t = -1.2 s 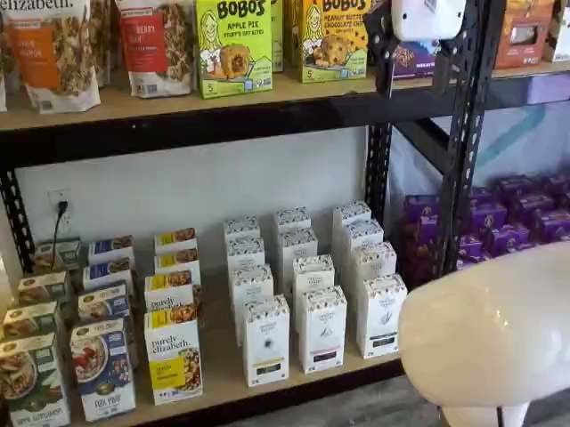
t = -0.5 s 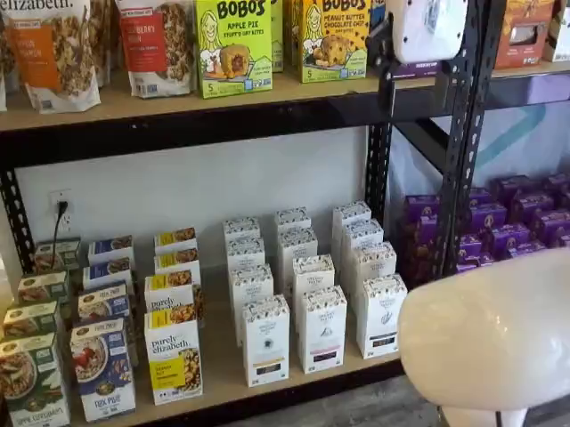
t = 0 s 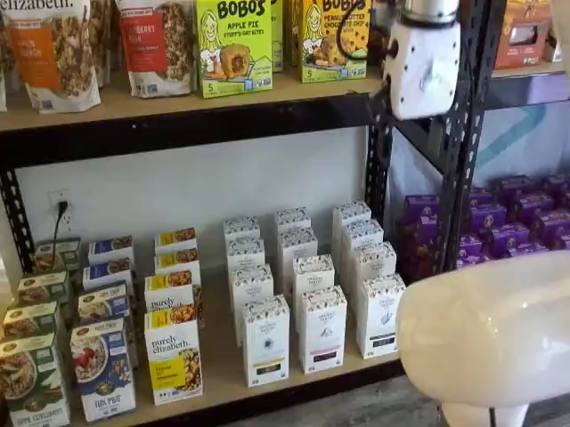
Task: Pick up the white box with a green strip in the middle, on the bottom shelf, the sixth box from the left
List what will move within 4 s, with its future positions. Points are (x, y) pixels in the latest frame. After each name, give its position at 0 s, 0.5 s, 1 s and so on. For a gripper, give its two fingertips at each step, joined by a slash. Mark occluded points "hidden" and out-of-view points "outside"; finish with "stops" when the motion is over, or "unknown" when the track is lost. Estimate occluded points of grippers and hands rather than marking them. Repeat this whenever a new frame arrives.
black two-finger gripper: (384, 164)/(434, 157) (381, 209)/(429, 201) (380, 243)/(426, 235) (379, 265)/(422, 257) (376, 283)/(418, 275) (371, 293)/(413, 285) (366, 303)/(407, 295) (366, 308)/(406, 299) (367, 310)/(406, 302)

